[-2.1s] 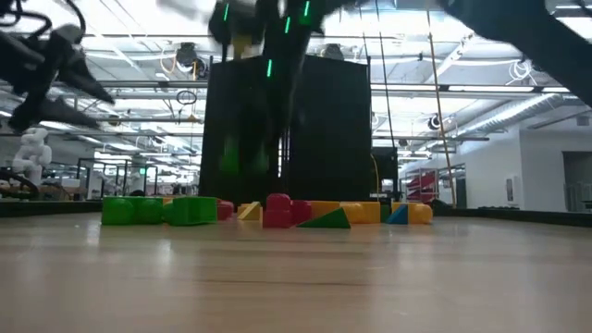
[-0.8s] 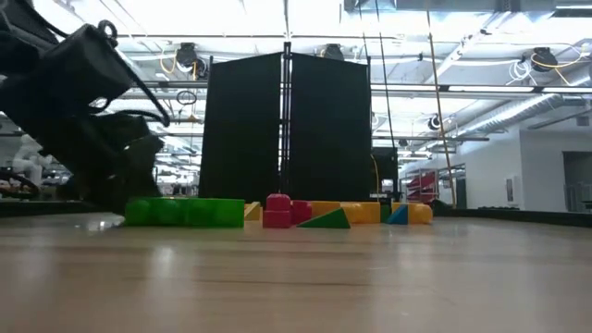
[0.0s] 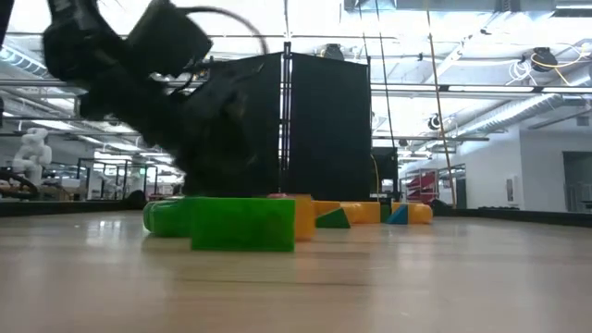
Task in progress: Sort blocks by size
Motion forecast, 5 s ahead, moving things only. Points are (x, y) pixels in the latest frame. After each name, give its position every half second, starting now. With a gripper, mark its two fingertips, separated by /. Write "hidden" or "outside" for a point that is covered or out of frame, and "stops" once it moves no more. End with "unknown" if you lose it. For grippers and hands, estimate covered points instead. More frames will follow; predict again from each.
green two-stud block: (242, 224) (239, 225) (239, 225) (239, 225) (239, 225) (213, 226) stops
orange two-stud block: (283, 217) (292, 221) (292, 221) (292, 221) (292, 221) (298, 189) (307, 188) (317, 154) (362, 61) hidden hidden
robot's left gripper: (266, 203)/(278, 186) (311, 76)/(312, 38) outside outside outside outside outside outside outside outside outside
robot's right gripper: outside outside outside outside (274, 118)/(330, 139) (246, 230)/(319, 241) (266, 227)/(314, 229) (274, 222)/(316, 222) (386, 62)/(425, 78) outside outside

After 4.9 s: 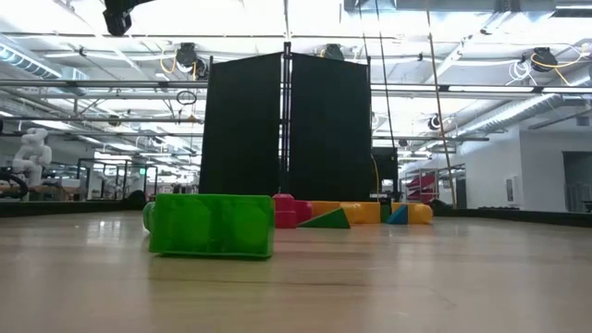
robot's left gripper: outside outside outside outside (166, 9)/outside (166, 13)/outside stops
robot's right gripper: outside outside outside (264, 93)/(288, 121) (215, 181)/(234, 200) (207, 261)/(229, 259) (266, 262)/(280, 258) (503, 54)/(505, 63) outside stops

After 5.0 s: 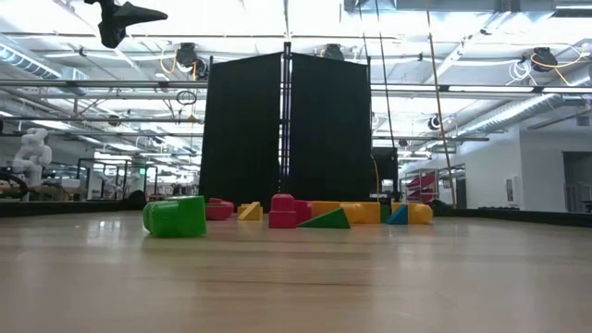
green two-stud block: (175, 217) (175, 217) (175, 217) (184, 217) (250, 215) hidden hidden hidden hidden hidden hidden
robot's left gripper: (167, 16)/outside (167, 17)/outside (165, 23)/outside (161, 31)/outside (162, 32)/outside (174, 86)/(182, 64) (177, 87)/(184, 64) (182, 83)/(188, 59) (178, 75)/(184, 49) (164, 54)/(168, 23) (157, 52)/(160, 20)
robot's right gripper: outside (343, 56)/(380, 89) (169, 149)/(218, 176) (150, 250)/(208, 245) (233, 225)/(258, 223) outside outside outside outside/(414, 5) (212, 89)/(247, 108) (201, 151)/(218, 148)

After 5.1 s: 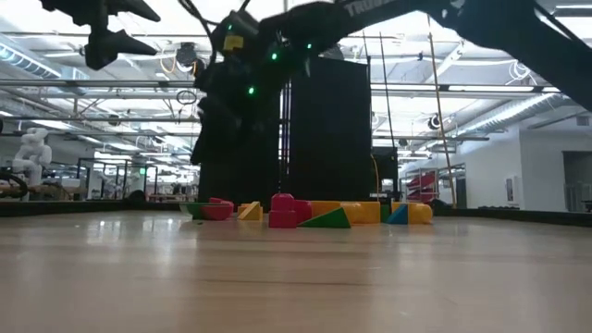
green half-round block: (197, 211) (197, 211) (194, 211) (170, 184) (123, 119) hidden hidden hidden hidden hidden hidden
red half-round block: (217, 213) (220, 213) (240, 213) (267, 215) stops
robot's left gripper: (156, 53)/(159, 22) (152, 59)/(156, 28) (151, 63)/(155, 34) (151, 63)/(156, 34) (152, 67)/(160, 41) (146, 76)/(159, 58) (141, 82)/(152, 66) (131, 91)/(143, 77) stops
robot's right gripper: (194, 158)/(210, 155) (183, 197)/(196, 186) (201, 223)/(213, 214) (200, 210)/(207, 208) (153, 124)/(162, 128) (64, 48)/(73, 59) outside outside outside outside/(8, 23) (217, 134)/(237, 134)

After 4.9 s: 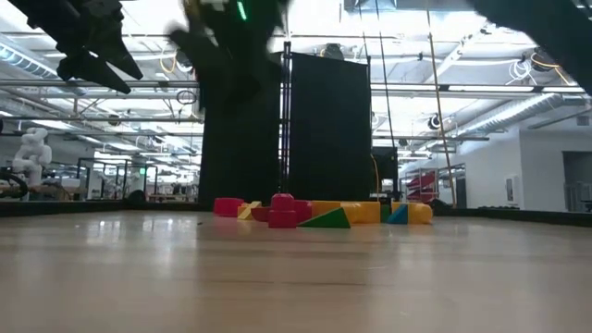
yellow wedge block: (251, 212) (251, 212) (251, 212) (242, 210) (215, 211) (204, 210) (207, 215) (207, 215) (211, 206) (216, 198) hidden
robot's left gripper: (131, 91)/(142, 78) (131, 91)/(142, 78) (130, 91)/(142, 79) (130, 91)/(142, 79) (129, 92)/(141, 80) (124, 96)/(136, 85) stops
robot's right gripper: (203, 108)/(224, 109) (241, 171)/(258, 170) (240, 202)/(259, 201) (253, 221)/(260, 221) (229, 205)/(229, 205) (151, 95)/(151, 96) (210, 138)/(224, 139) (191, 182)/(212, 173) (204, 234)/(215, 228) (216, 207)/(218, 207) outside

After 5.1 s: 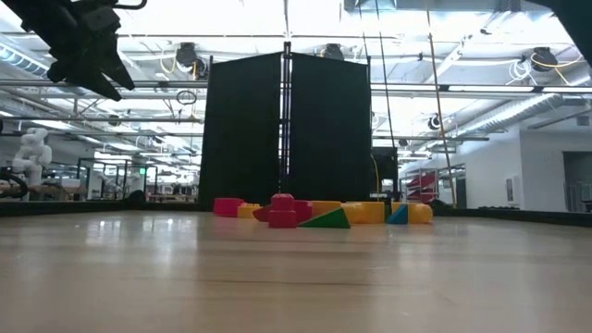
robot's left gripper: (121, 99)/(134, 88) (121, 99)/(134, 88) (121, 99)/(134, 88) (121, 99)/(134, 88) (116, 102)/(128, 93) stops
robot's right gripper: outside outside outside outside (254, 91)/(281, 98) (269, 171)/(301, 172) (270, 230)/(299, 233) (262, 196)/(278, 198) (358, 55)/(376, 62) outside outside

